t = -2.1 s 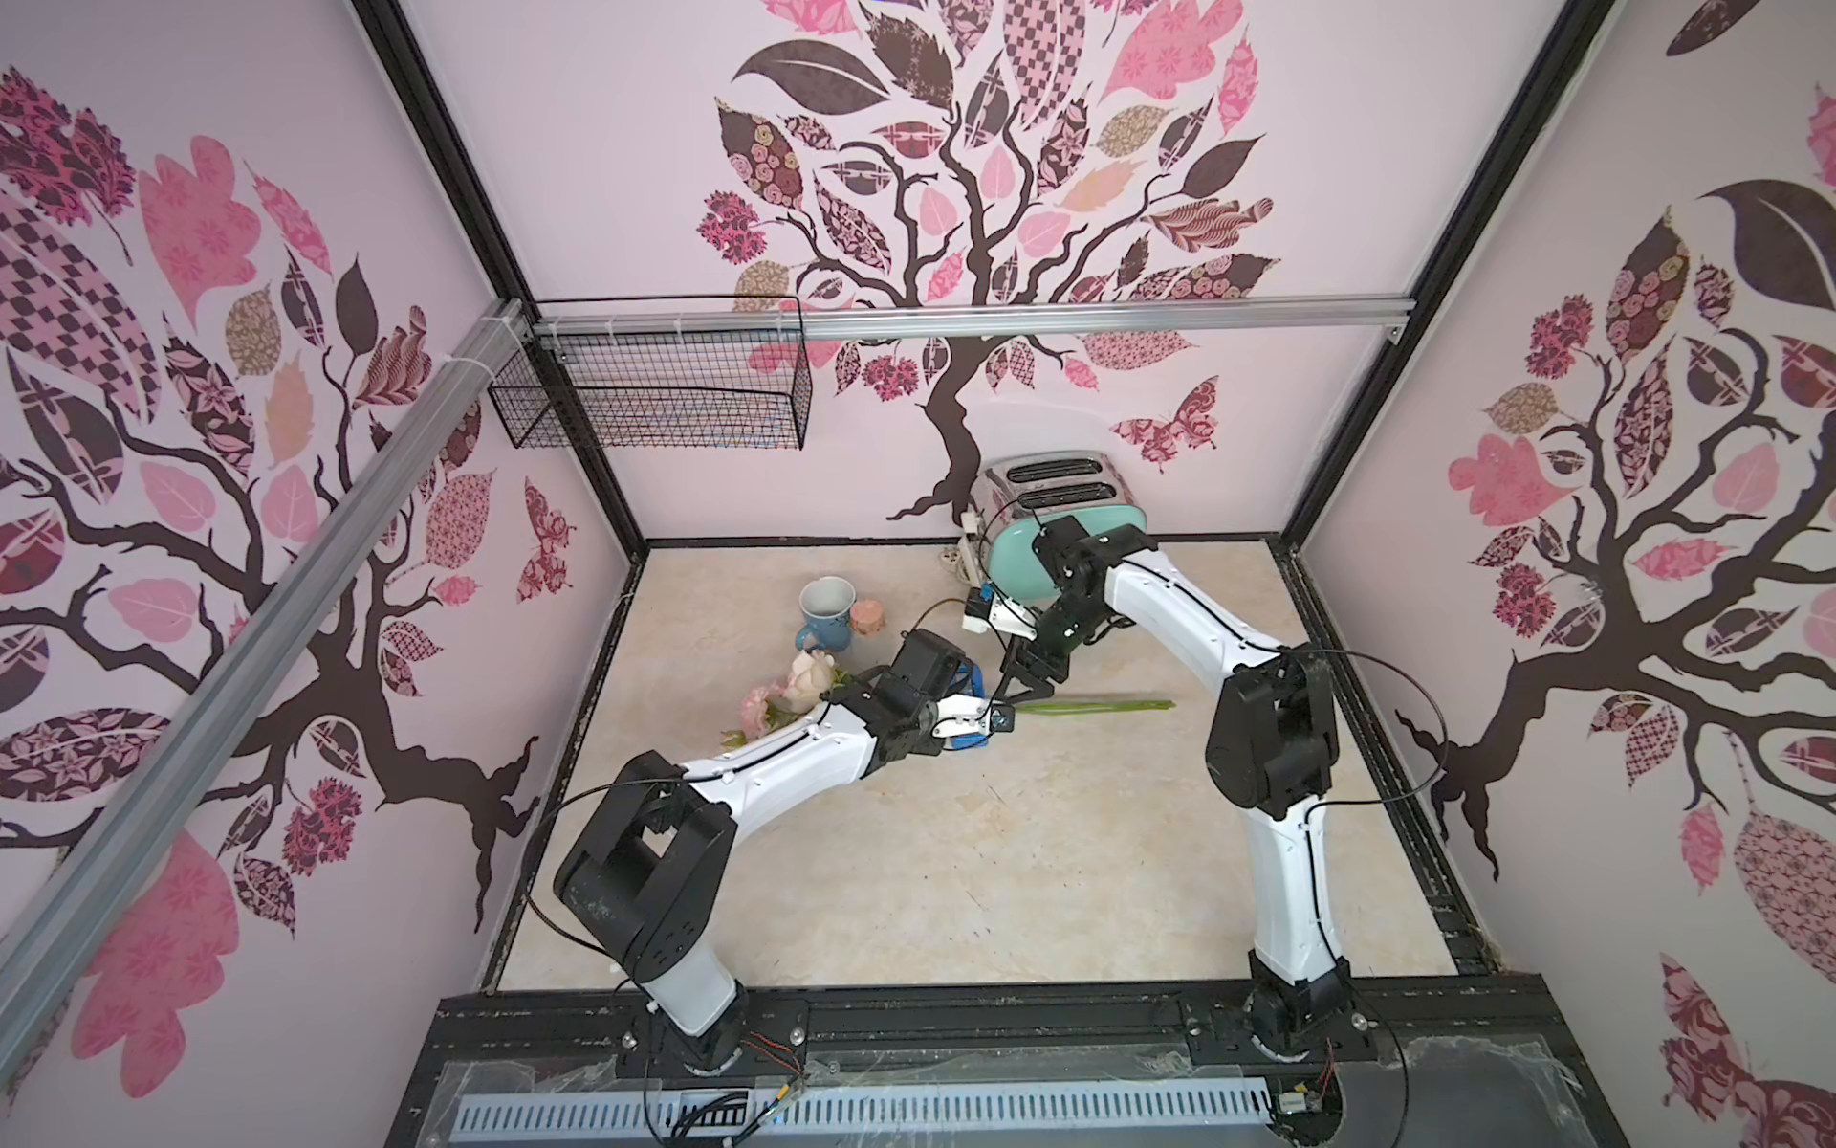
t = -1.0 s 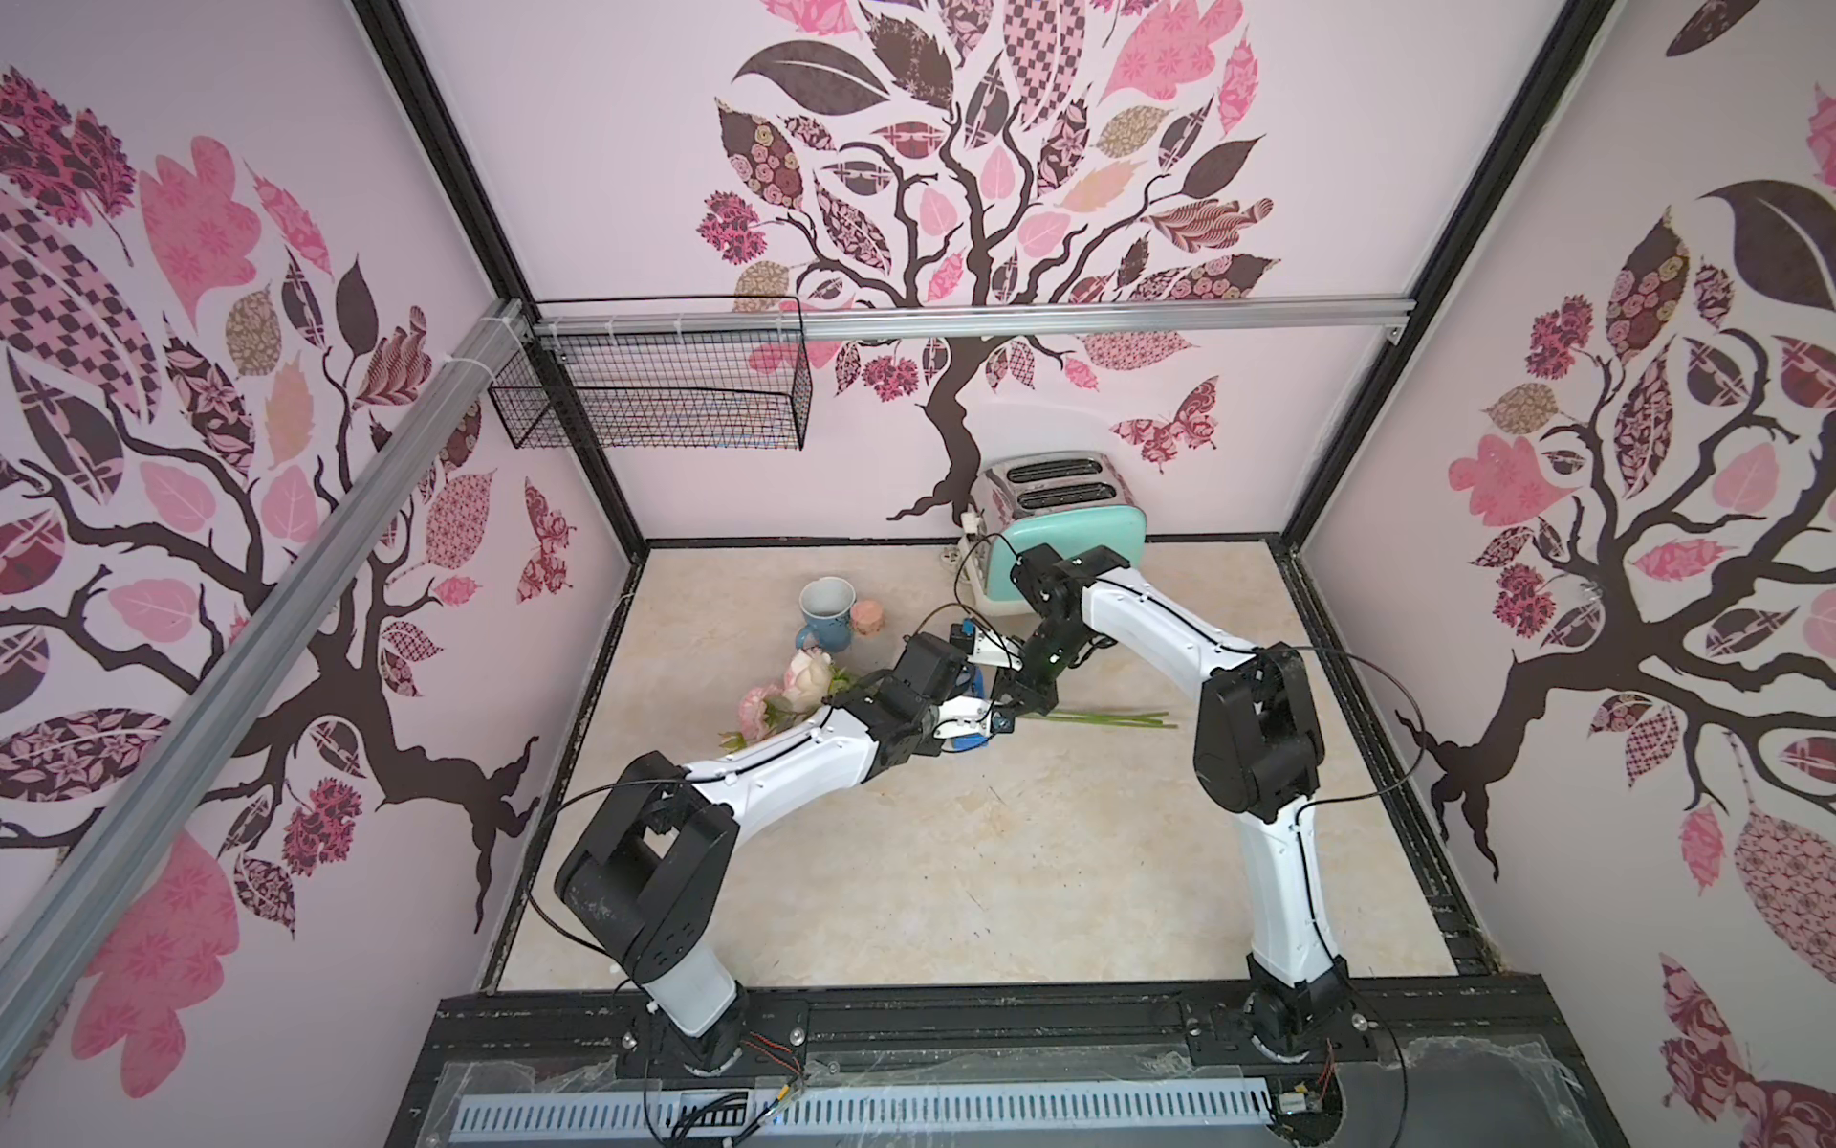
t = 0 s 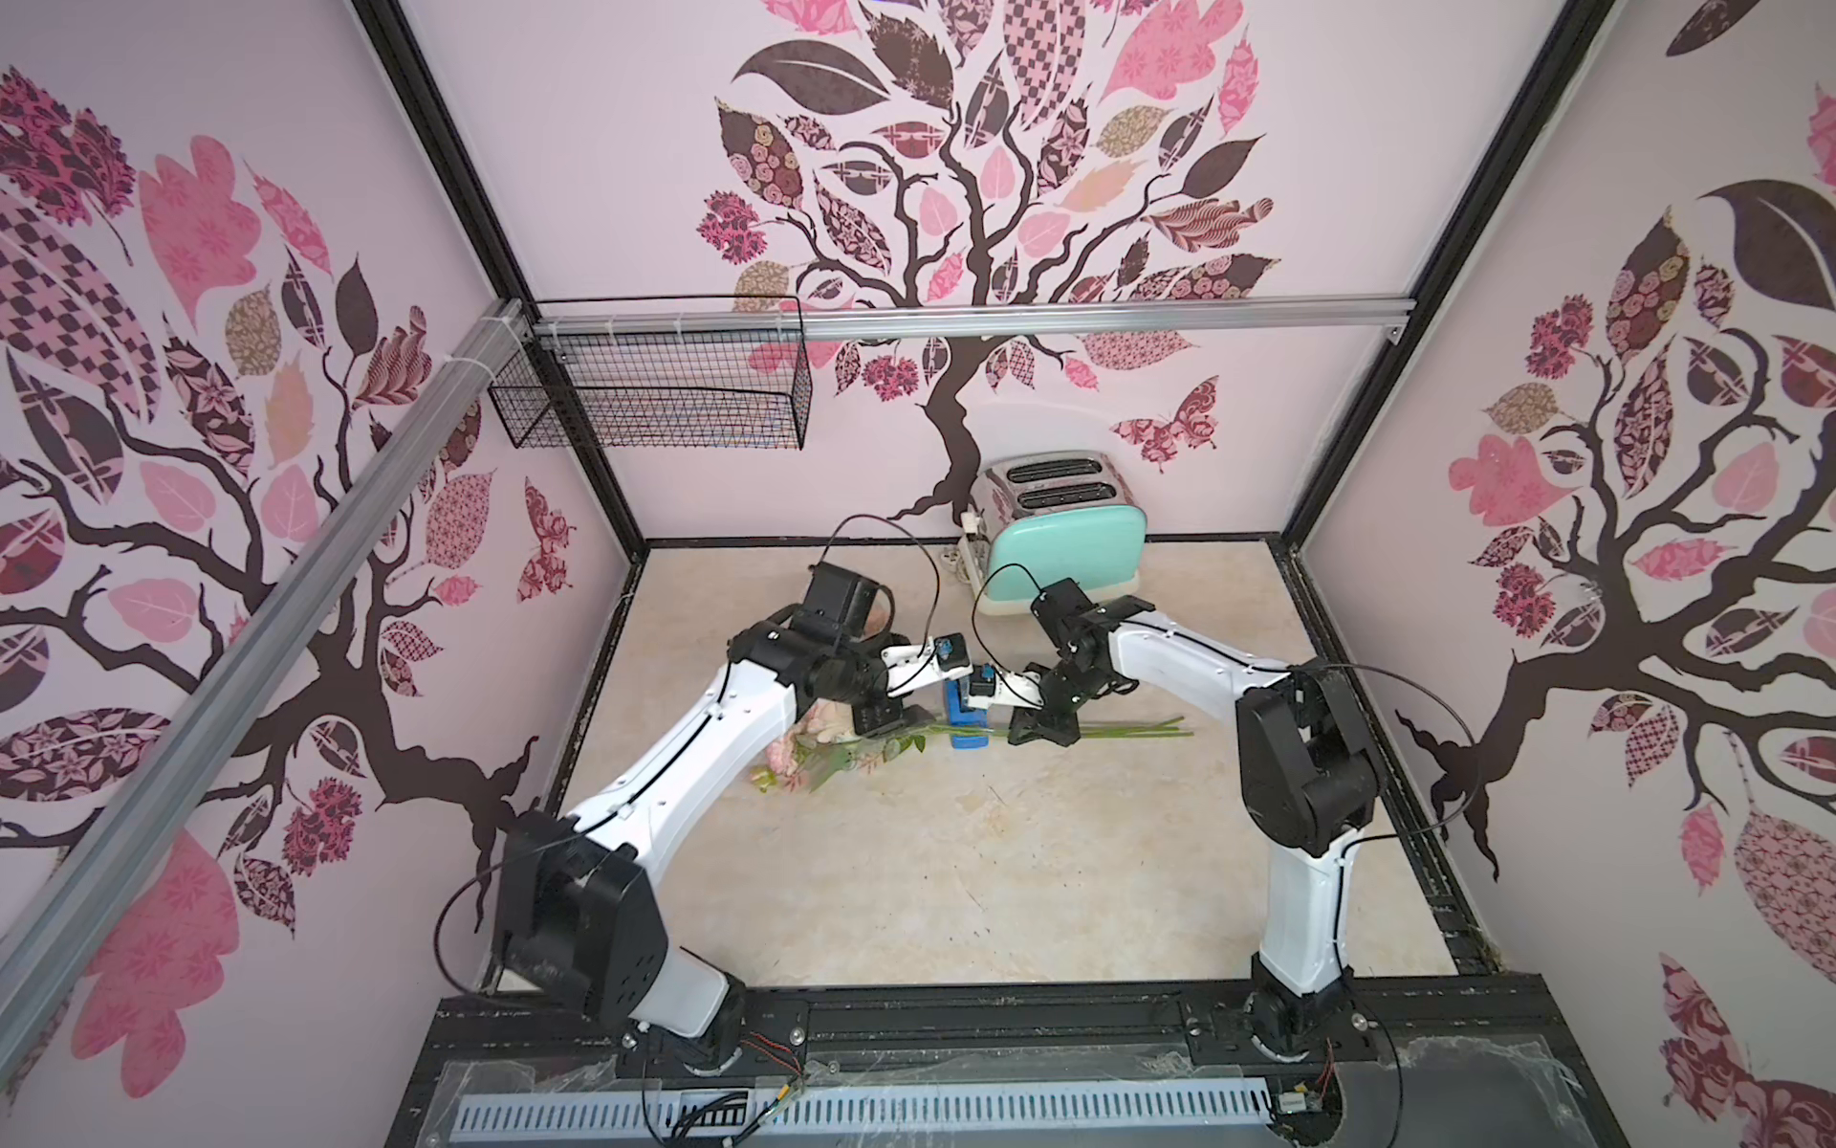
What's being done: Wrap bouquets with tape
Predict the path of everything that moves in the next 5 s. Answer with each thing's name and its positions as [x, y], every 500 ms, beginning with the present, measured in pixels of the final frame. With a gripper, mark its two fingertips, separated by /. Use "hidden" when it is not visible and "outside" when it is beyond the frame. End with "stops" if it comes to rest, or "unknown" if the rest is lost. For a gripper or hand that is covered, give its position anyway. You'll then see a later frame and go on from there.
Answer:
robot's left gripper: [922, 675]/[930, 719] [927, 686]/[936, 721] [929, 704]/[938, 735] [939, 718]/[946, 748] [942, 716]/[949, 746] [944, 717]/[951, 748] [945, 717]/[952, 749] [946, 722]/[953, 752] [942, 705]/[951, 742] [946, 715]/[953, 755] [917, 668]/[930, 713]

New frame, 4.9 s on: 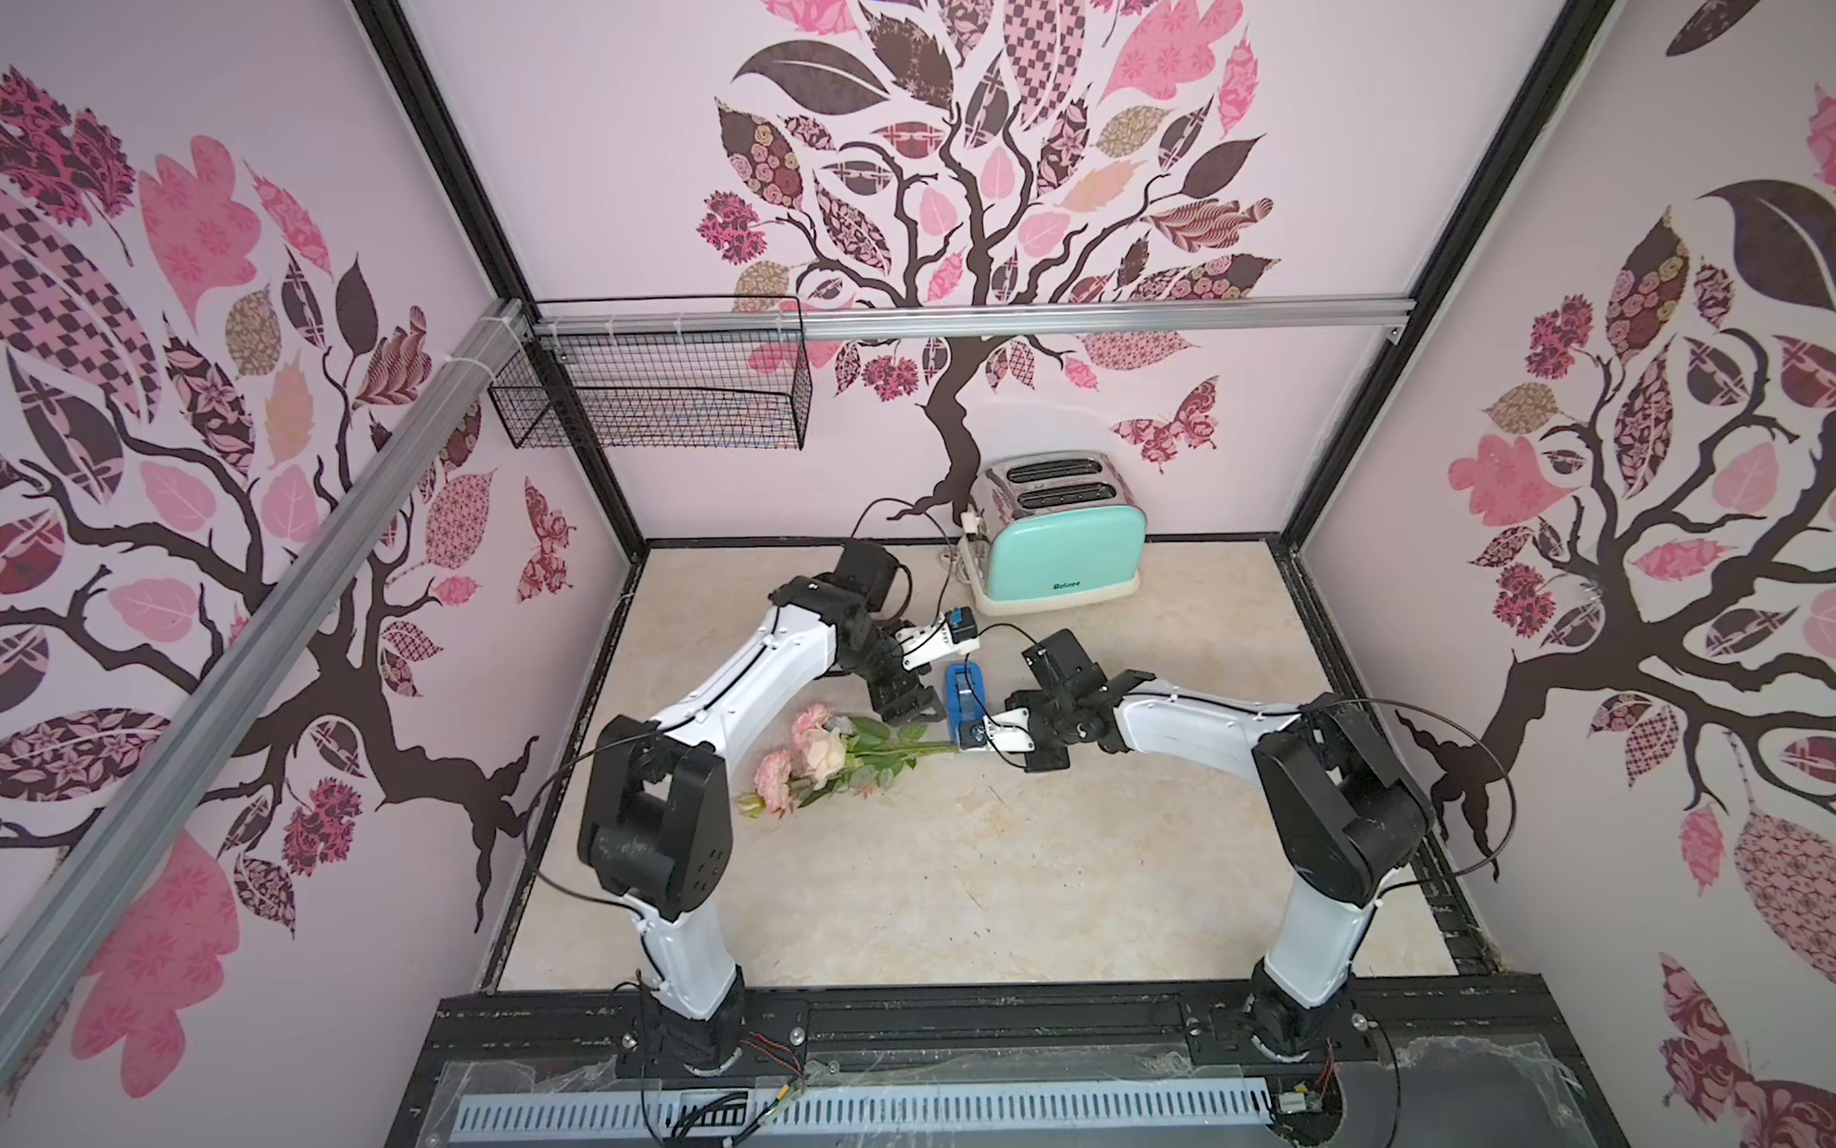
robot's left gripper: [927, 671]/[940, 716] [925, 712]/[928, 743] [940, 734]/[940, 752] [944, 723]/[942, 748] [941, 722]/[939, 754] [942, 713]/[940, 747] [929, 722]/[929, 755] [942, 719]/[942, 748] [945, 726]/[945, 746] stops

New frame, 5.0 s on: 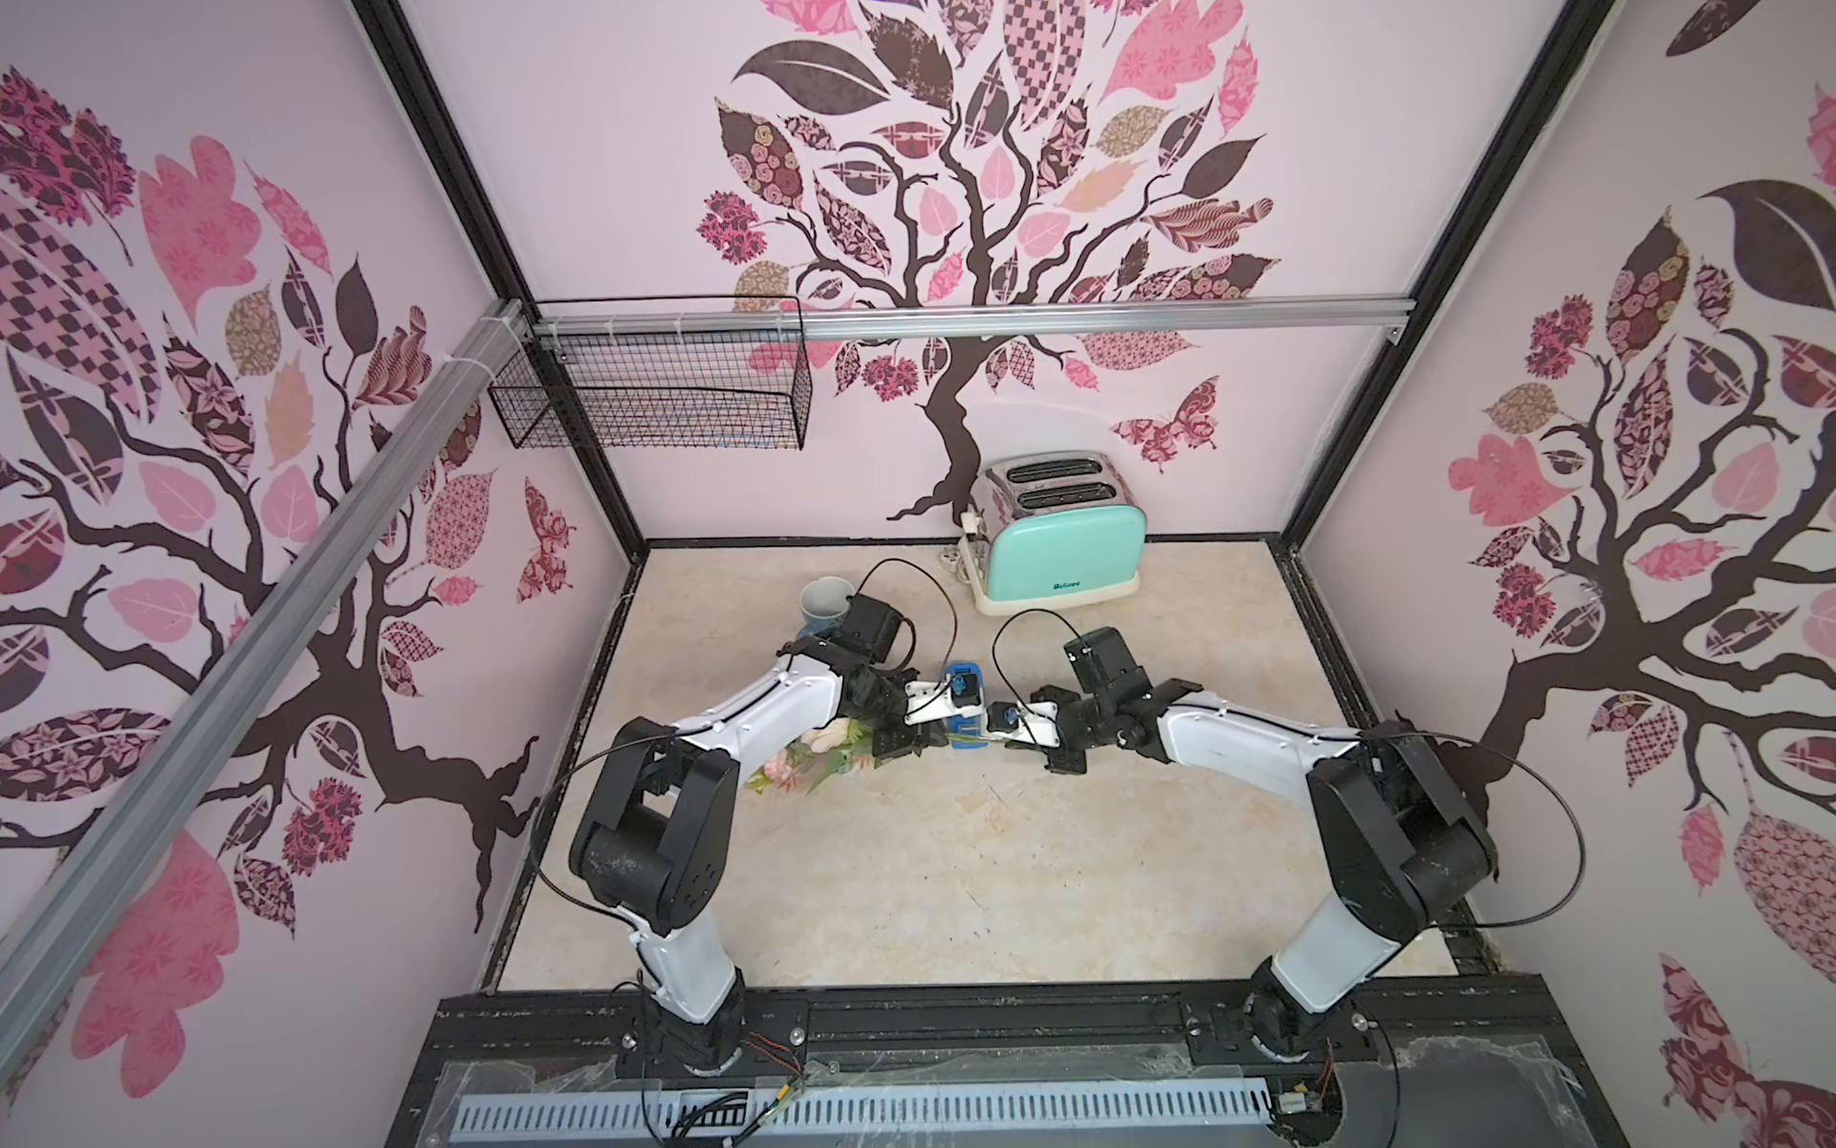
robot's left gripper: [946, 734]/[946, 740] [952, 734]/[952, 739] [943, 752]/[942, 757] [937, 758]/[936, 763] [935, 761]/[935, 766] [938, 761]/[938, 766] [938, 763]/[938, 768] [936, 762]/[936, 767] [935, 773]/[935, 779] [943, 757]/[943, 763] [940, 749]/[940, 754]
robot's right gripper: [1005, 746]/[1004, 742] [1008, 774]/[1012, 724] [1018, 706]/[1050, 665] [978, 698]/[997, 705] [969, 728]/[984, 736] [965, 738]/[971, 742] [967, 745]/[967, 746] [966, 745]/[967, 745] [969, 761]/[970, 761] [984, 706]/[1031, 716] [1041, 755]/[1079, 693]

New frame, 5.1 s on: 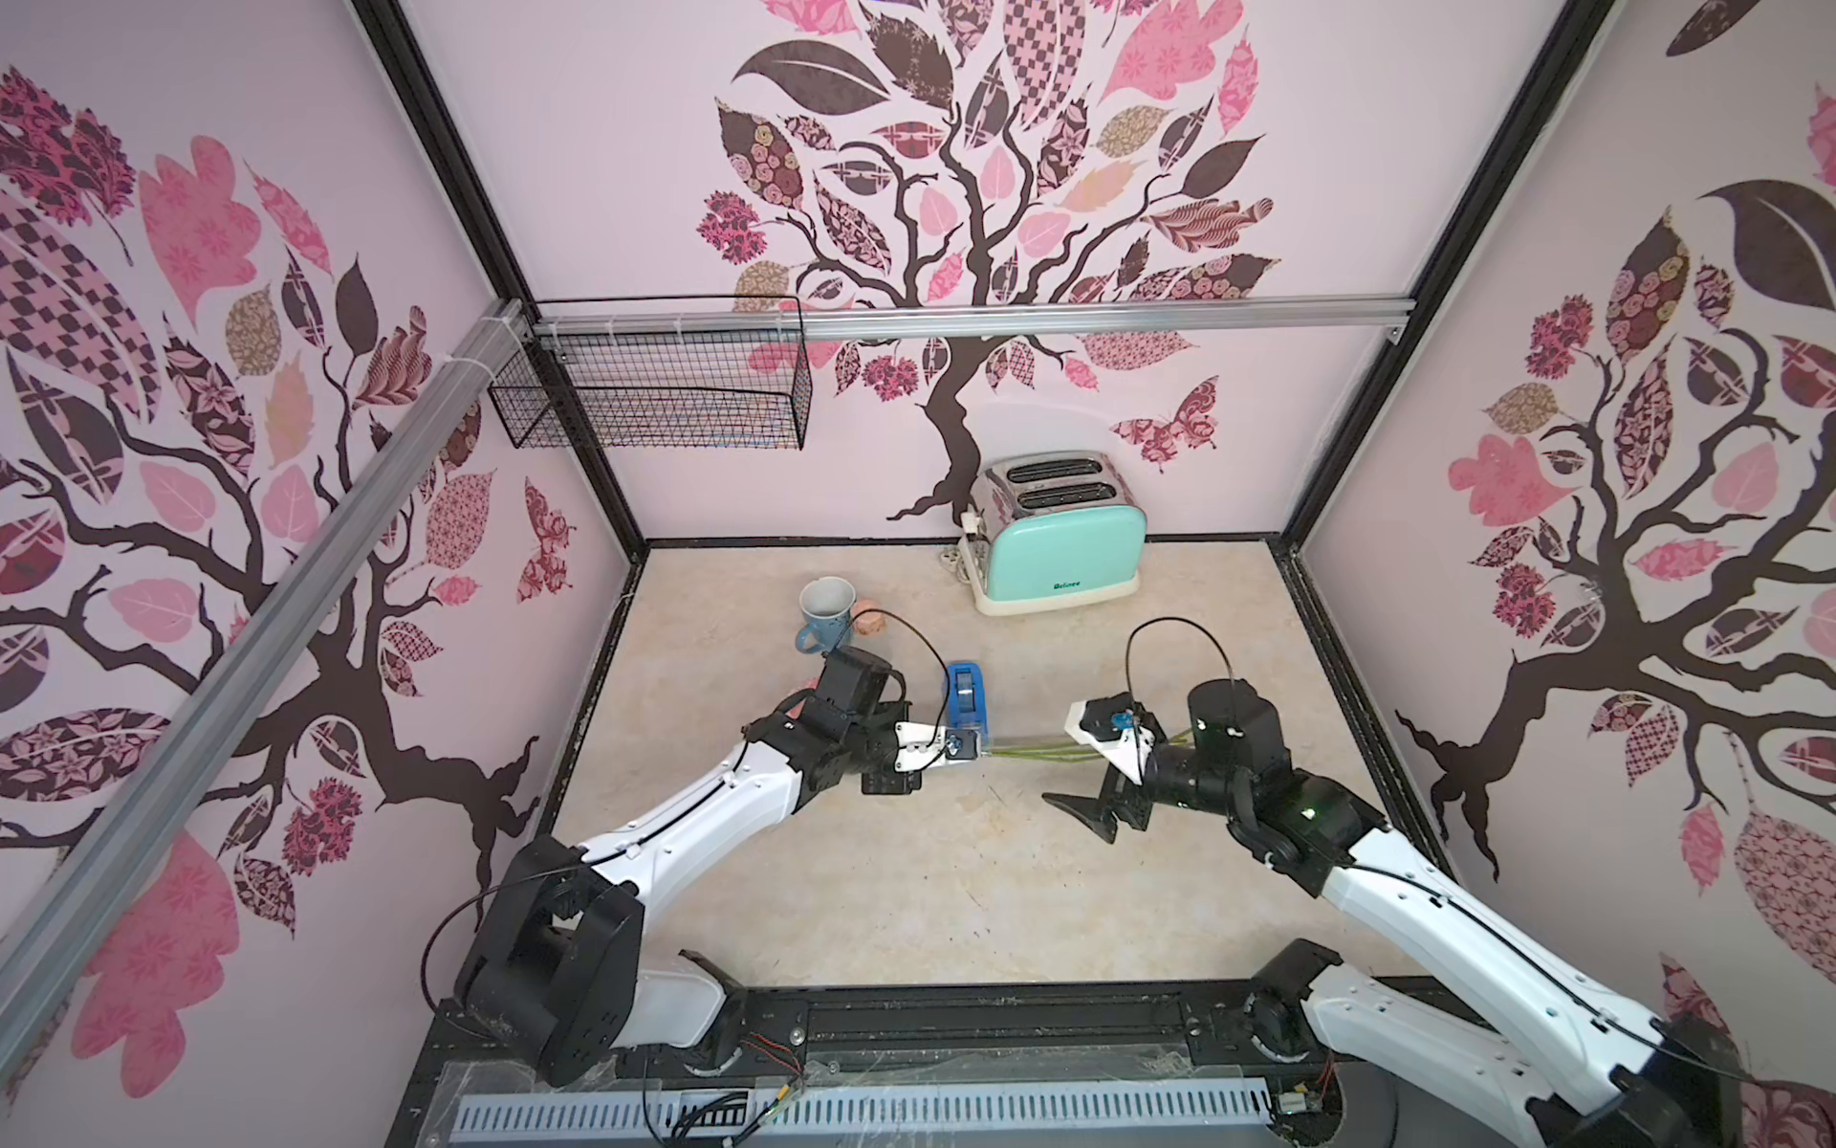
bouquet of pink and white flowers: [875, 743] [875, 740] [879, 725] [931, 631] [968, 570] [976, 534] [969, 533] [966, 529] [964, 533] [949, 546] [921, 562]
robot's left gripper: [939, 748]/[939, 754] [941, 748]/[941, 754] [949, 711]/[952, 757] [884, 679]/[939, 755] [896, 704]/[914, 708] [955, 681]/[973, 690] [994, 669]/[1005, 682] [997, 666]/[1008, 678] [1001, 660]/[1009, 670] [1003, 661]/[1004, 662] [987, 662]/[988, 662]
robot's right gripper: [1045, 794]/[1071, 718] [1036, 792]/[1044, 740] [1025, 758]/[1026, 753] [1028, 733]/[1031, 730] [1034, 721]/[1035, 719] [1022, 719]/[1023, 717] [1017, 726]/[1017, 724] [1017, 731]/[1017, 728] [1018, 739]/[1018, 736] [1021, 732]/[1021, 729] [983, 716]/[985, 714]

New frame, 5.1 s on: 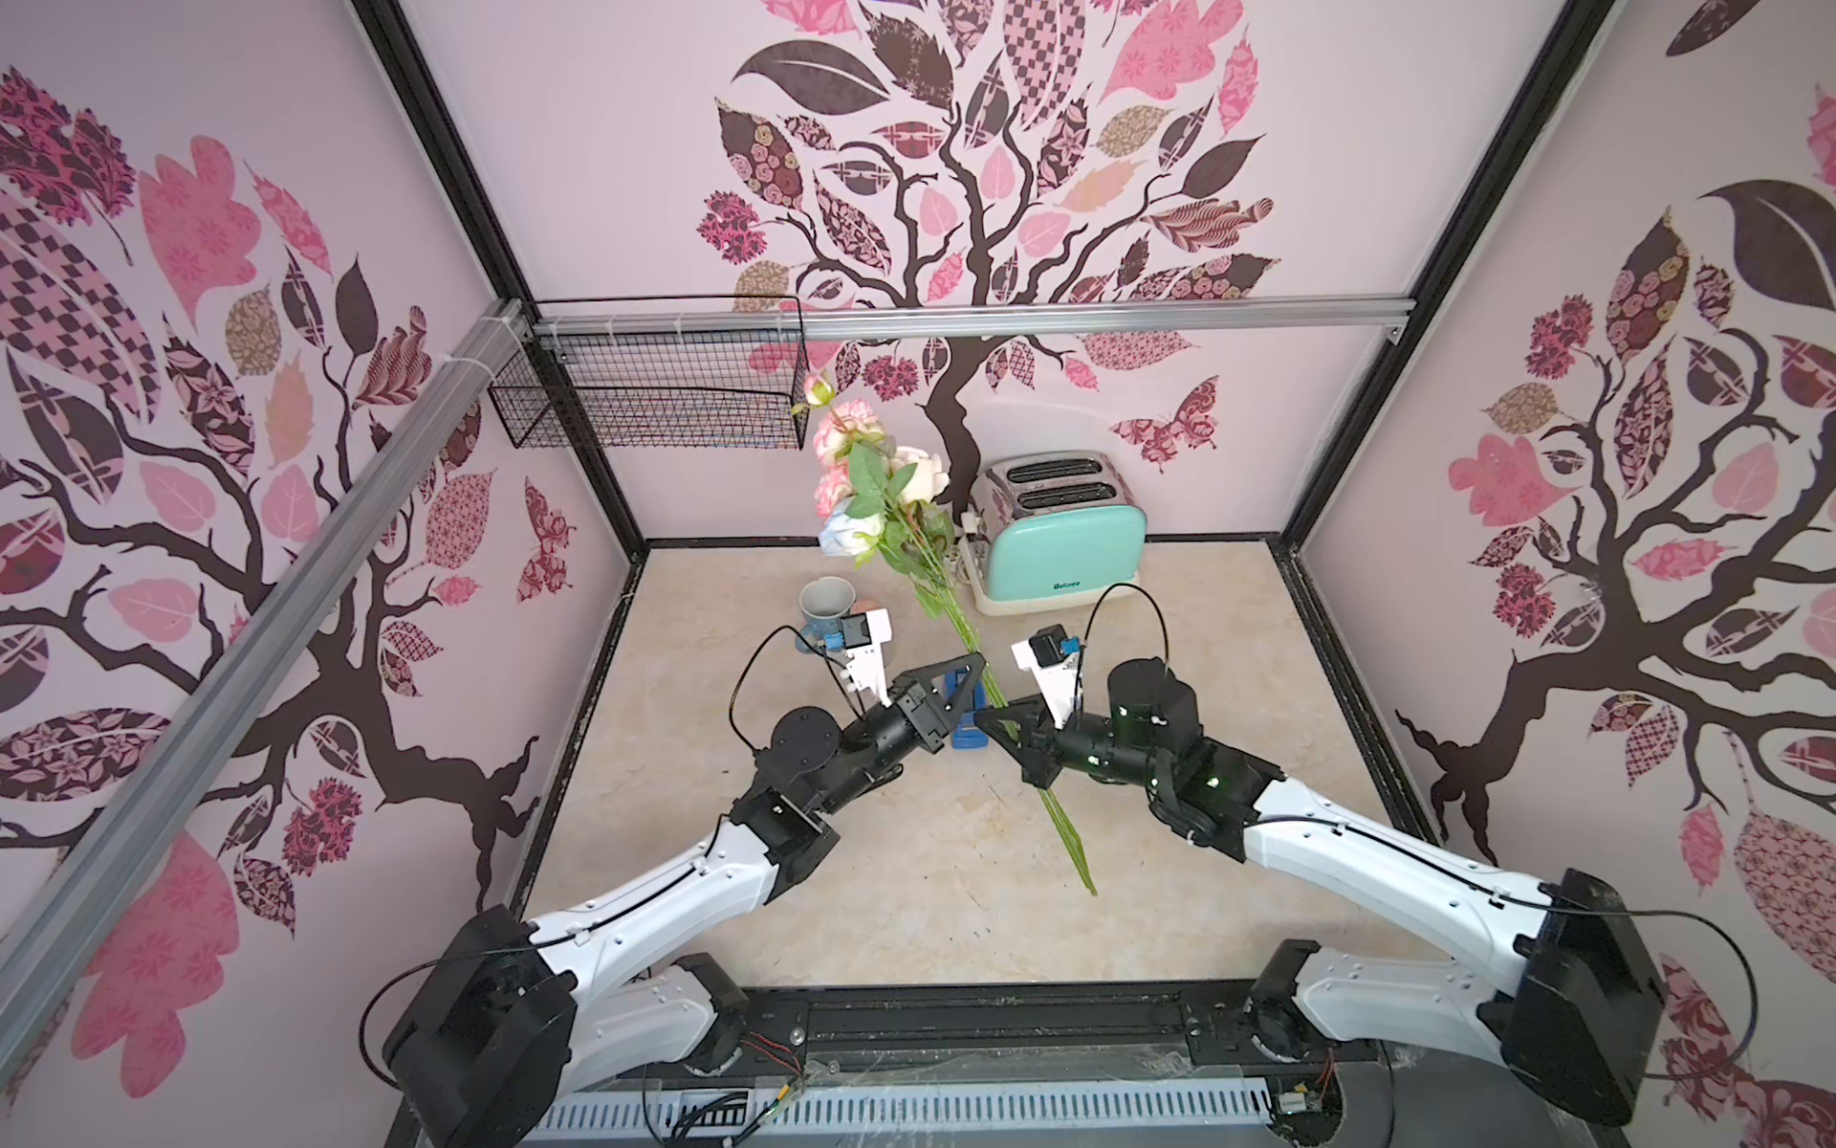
bouquet of pink and white flowers: [915, 565] [924, 568] [941, 568] [935, 577] [924, 568] [895, 591] [884, 593] [895, 590] [967, 583] [1089, 651] [1160, 658]
robot's left gripper: [985, 661]/[986, 661] [980, 662]/[981, 661] [963, 670]/[992, 658] [942, 676]/[973, 669] [975, 683]/[1007, 681] [976, 673]/[995, 669] [987, 669]/[991, 668] [980, 668]/[992, 662] [929, 692]/[981, 681] [853, 723]/[915, 721] [829, 721]/[894, 718]
robot's right gripper: [976, 716]/[978, 714] [967, 722]/[969, 720] [979, 704]/[982, 703] [988, 717]/[991, 715] [981, 721]/[983, 719] [988, 728]/[990, 725] [989, 716]/[992, 713] [989, 710]/[991, 707] [1022, 705]/[1026, 703] [1116, 775]/[1120, 774] [1152, 770]/[1156, 770]

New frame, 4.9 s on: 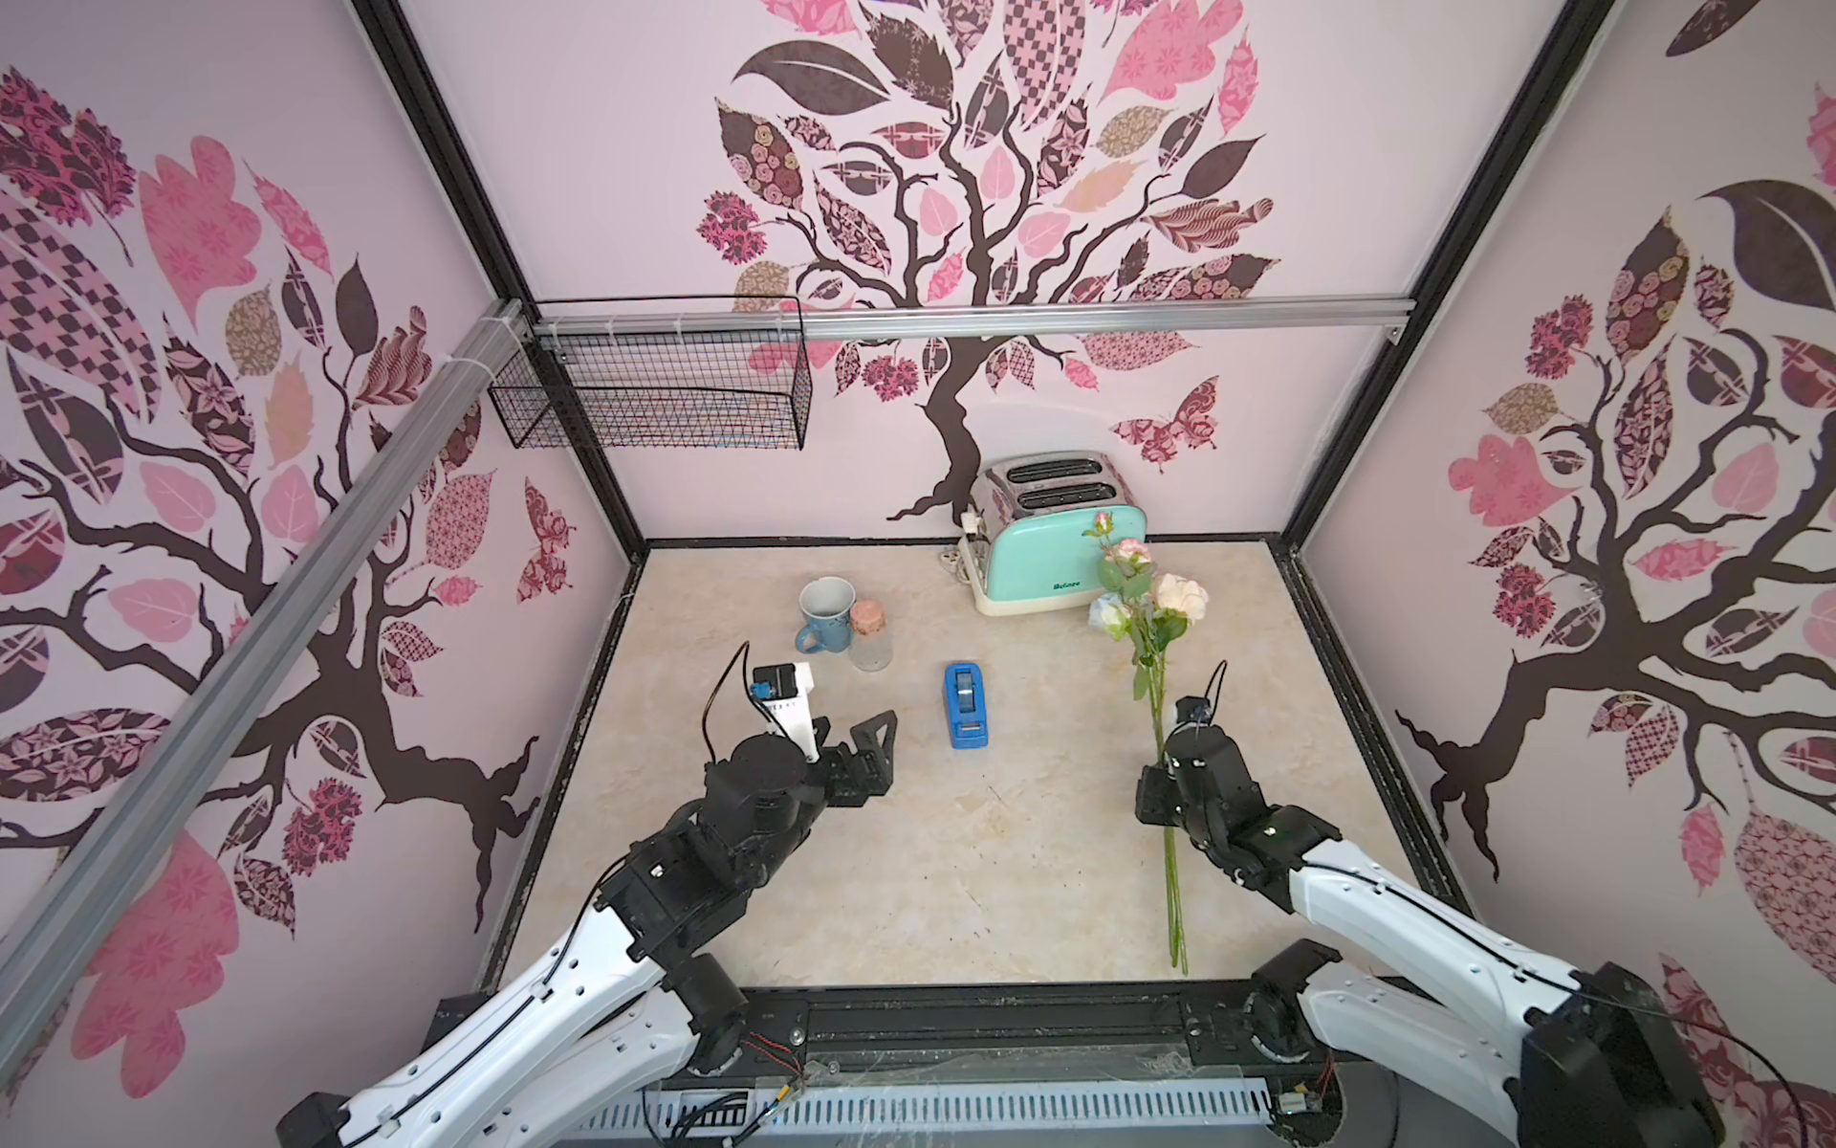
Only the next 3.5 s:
bouquet of pink and white flowers: [1153, 660] [1188, 651] [1193, 649] [1159, 663] stops
robot's left gripper: [831, 721]/[895, 718] [828, 723]/[894, 721] [827, 723]/[893, 722] [817, 723]/[892, 722] [743, 666]/[823, 650] [643, 695]/[715, 665] [690, 708]/[759, 693] [692, 696]/[761, 682]
robot's right gripper: [1149, 773]/[1152, 773] [1169, 751]/[1172, 752] [1171, 736]/[1174, 737] [1150, 727]/[1186, 740] [1168, 650]/[1238, 665] [1179, 654]/[1253, 664] [1181, 683]/[1250, 694] [1179, 675]/[1247, 685]

